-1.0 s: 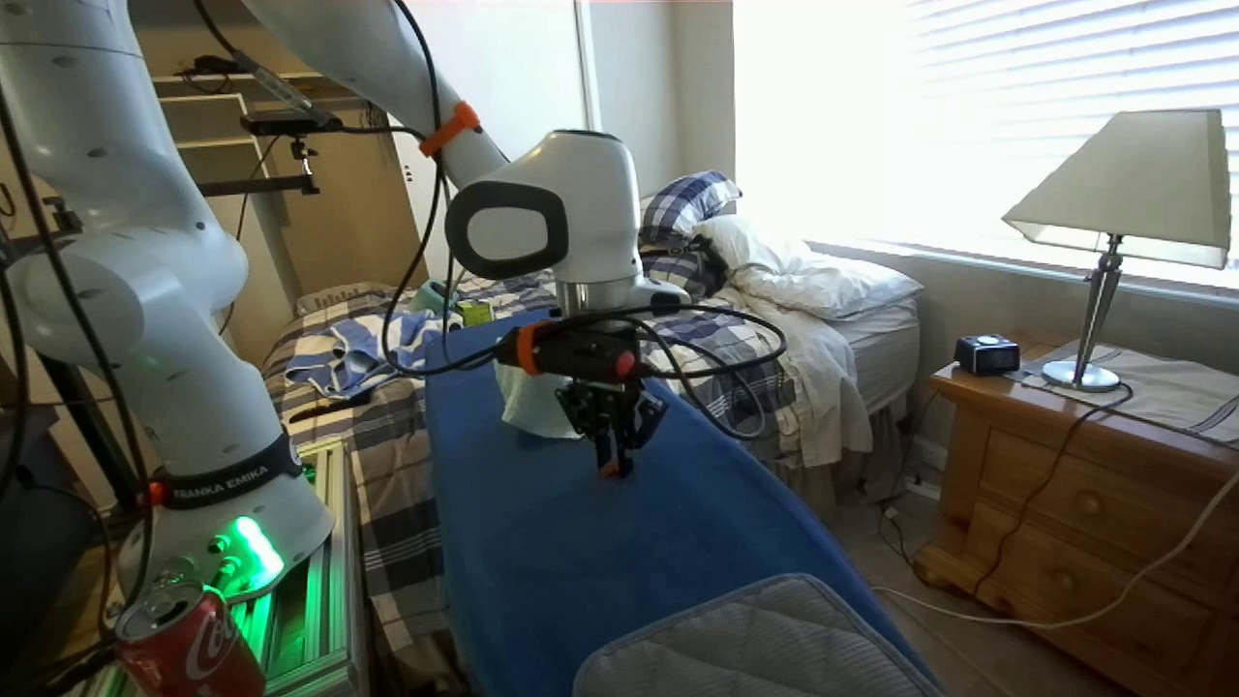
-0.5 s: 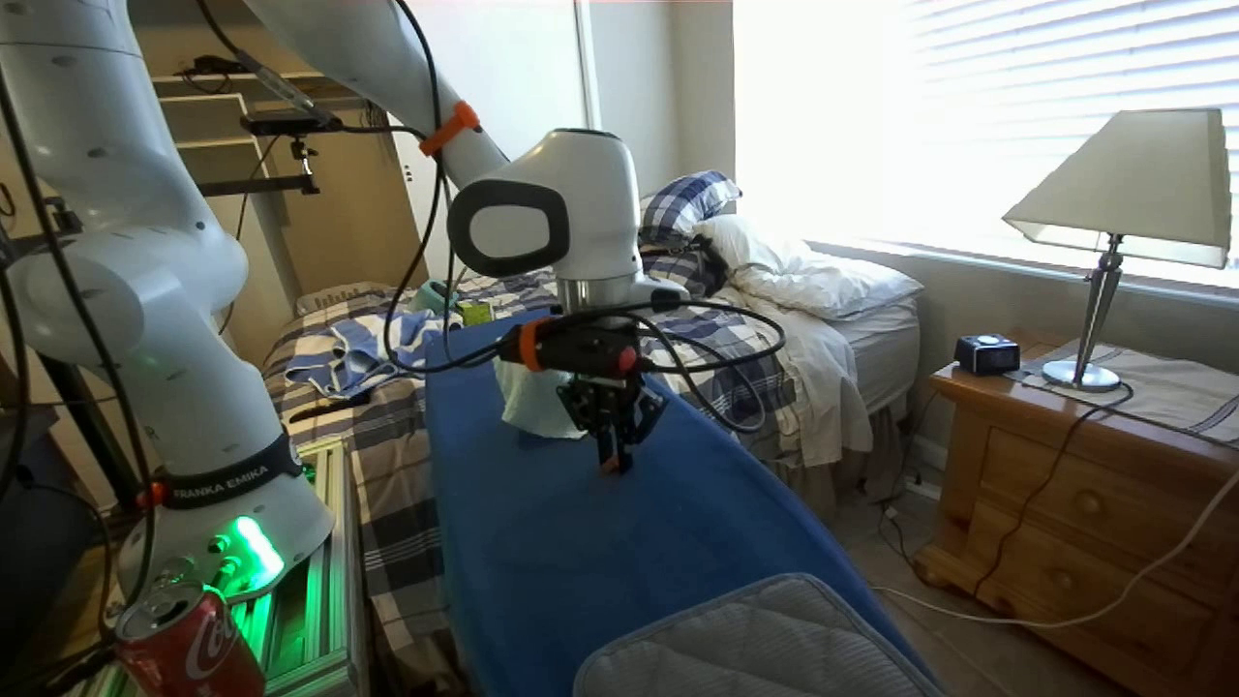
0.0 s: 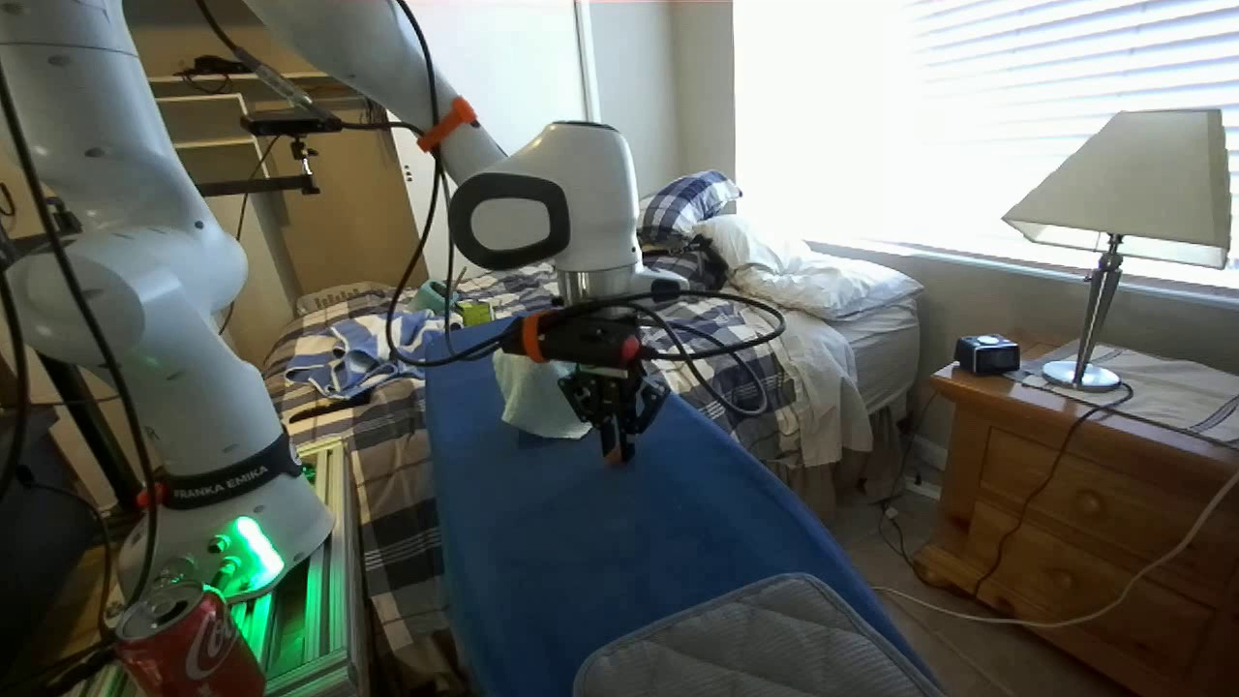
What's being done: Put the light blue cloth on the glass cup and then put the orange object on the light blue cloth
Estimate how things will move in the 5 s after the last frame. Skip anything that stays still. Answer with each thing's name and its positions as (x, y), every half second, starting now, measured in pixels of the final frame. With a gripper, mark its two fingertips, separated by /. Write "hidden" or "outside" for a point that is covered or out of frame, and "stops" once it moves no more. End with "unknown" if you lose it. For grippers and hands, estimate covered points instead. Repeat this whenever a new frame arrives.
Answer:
small orange object: (619, 453) (620, 434) (616, 416) (607, 390) (592, 368) (574, 349) (555, 334) (538, 334) (534, 341) stops
gripper: (626, 457)/(611, 454) (629, 438)/(614, 435) (625, 419)/(610, 418) (617, 392)/(603, 391) (601, 370)/(588, 370) (588, 346)/(575, 347) (564, 332)/(551, 334) (544, 328)/(532, 329) (541, 334)/(520, 335) (541, 336)/(515, 337) (562, 314)/(516, 315)

